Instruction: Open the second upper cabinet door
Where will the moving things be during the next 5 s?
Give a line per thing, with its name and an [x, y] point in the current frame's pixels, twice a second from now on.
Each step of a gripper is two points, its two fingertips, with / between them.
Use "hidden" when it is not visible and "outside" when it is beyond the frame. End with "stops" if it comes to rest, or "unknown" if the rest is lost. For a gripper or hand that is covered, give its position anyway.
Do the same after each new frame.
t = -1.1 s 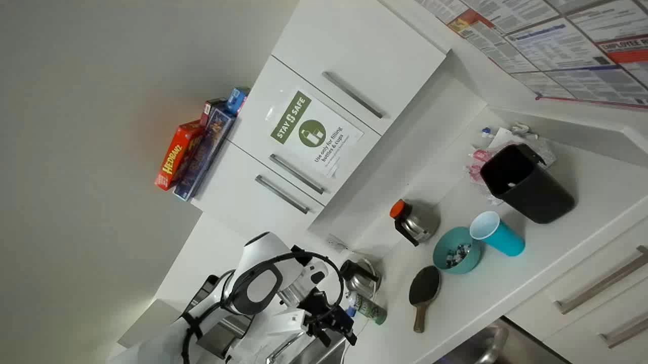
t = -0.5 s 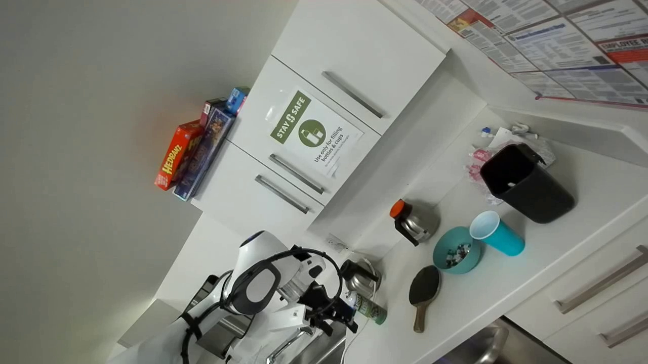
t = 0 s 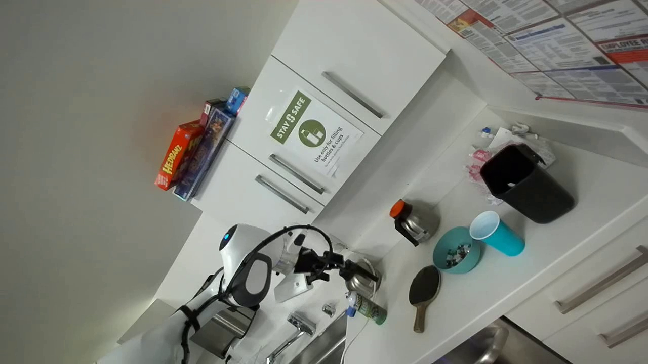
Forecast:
gripper: [348, 268]/[329, 278] [319, 220]/[305, 234] [298, 201]/[286, 216] [300, 200]/[288, 215] [304, 188]/[293, 204] [301, 178]/[291, 195] [304, 172]/[294, 190] [308, 172]/[299, 186] [307, 176]/[304, 180] stops

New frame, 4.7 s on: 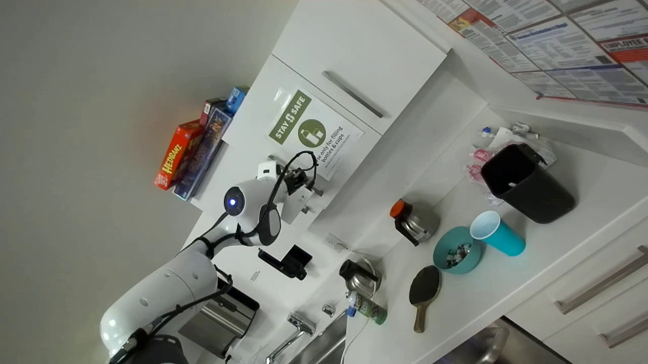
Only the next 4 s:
white cabinet door with green sign: [300, 133] [297, 135] [296, 136] [296, 135] [296, 135] [296, 134] [297, 130] [302, 119] [307, 108]
gripper: [306, 179]/[304, 182] [305, 182]/[303, 186] [309, 180]/[306, 184] [309, 179]/[306, 183] [310, 178]/[306, 183] [300, 169]/[283, 181] [289, 169]/[269, 186] [290, 178]/[279, 196] [297, 206]/[293, 224]

